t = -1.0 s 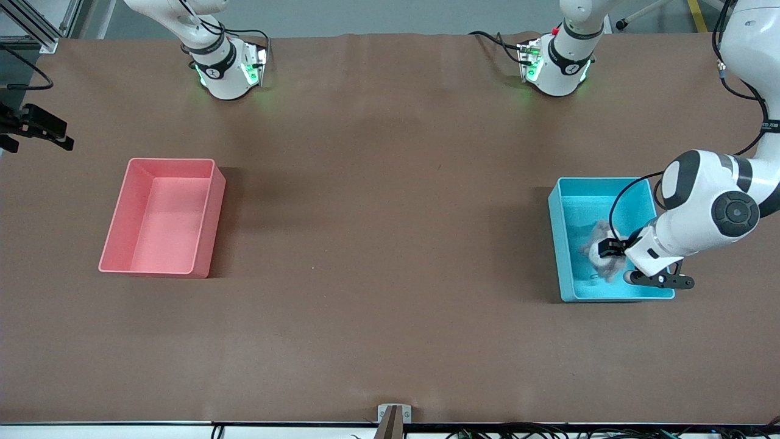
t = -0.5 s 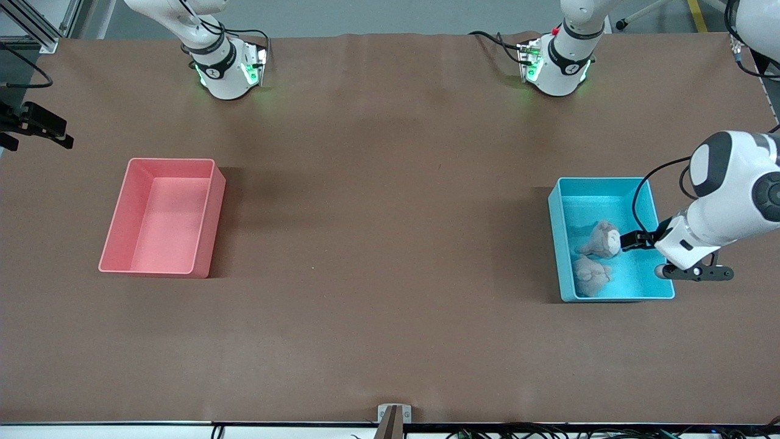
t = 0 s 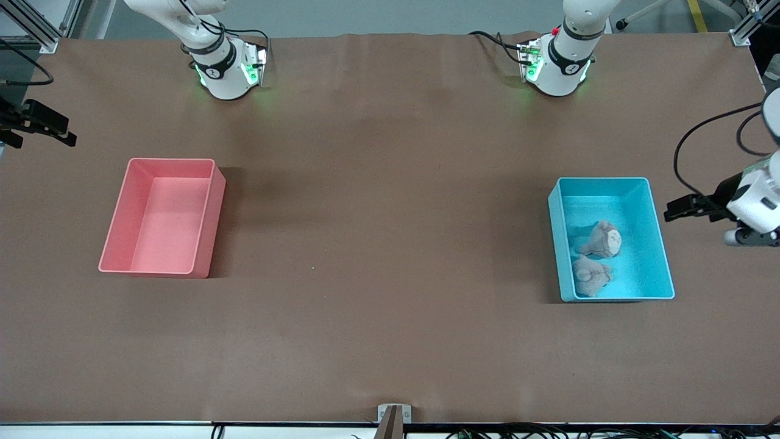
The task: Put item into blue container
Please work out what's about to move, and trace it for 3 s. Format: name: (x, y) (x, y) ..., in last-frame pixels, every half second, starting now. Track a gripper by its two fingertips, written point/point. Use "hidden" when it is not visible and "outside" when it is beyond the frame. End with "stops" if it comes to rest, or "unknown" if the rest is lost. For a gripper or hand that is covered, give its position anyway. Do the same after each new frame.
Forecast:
robot's left gripper: (669, 217)/(711, 216) (709, 177)/(758, 175) (697, 165)/(751, 164) stops

